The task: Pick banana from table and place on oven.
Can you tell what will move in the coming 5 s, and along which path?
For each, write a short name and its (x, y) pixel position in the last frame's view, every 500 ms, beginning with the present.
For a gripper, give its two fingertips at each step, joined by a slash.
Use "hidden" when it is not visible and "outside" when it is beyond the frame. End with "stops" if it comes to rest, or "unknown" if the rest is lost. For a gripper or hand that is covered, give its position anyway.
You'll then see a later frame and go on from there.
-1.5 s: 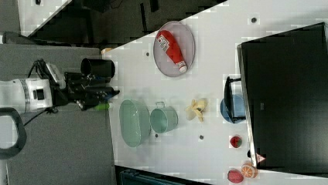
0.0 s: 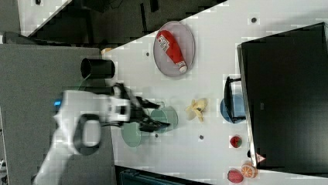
peeled plush banana: (197, 109) (196, 110) (196, 111) (196, 108) (192, 105) (177, 102) (178, 100) (180, 99) (205, 99) (256, 102) (276, 103)
black robot gripper: (160, 106)/(170, 124) (172, 107)/(184, 124) (184, 108)/(197, 124) (191, 106)/(200, 118) (187, 104)/(192, 110) (173, 101)/(178, 107) (173, 99)/(180, 107) (174, 97)/(181, 106) (198, 97)/(207, 108) (248, 100)/(258, 113) (248, 104)/(264, 121)

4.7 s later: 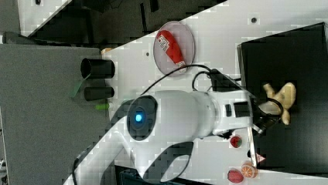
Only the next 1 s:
peeled plush banana: (278, 103) (275, 104) (272, 104)
black robot gripper: (270, 102)/(280, 115) (232, 106)/(251, 126) (197, 110)/(224, 135)

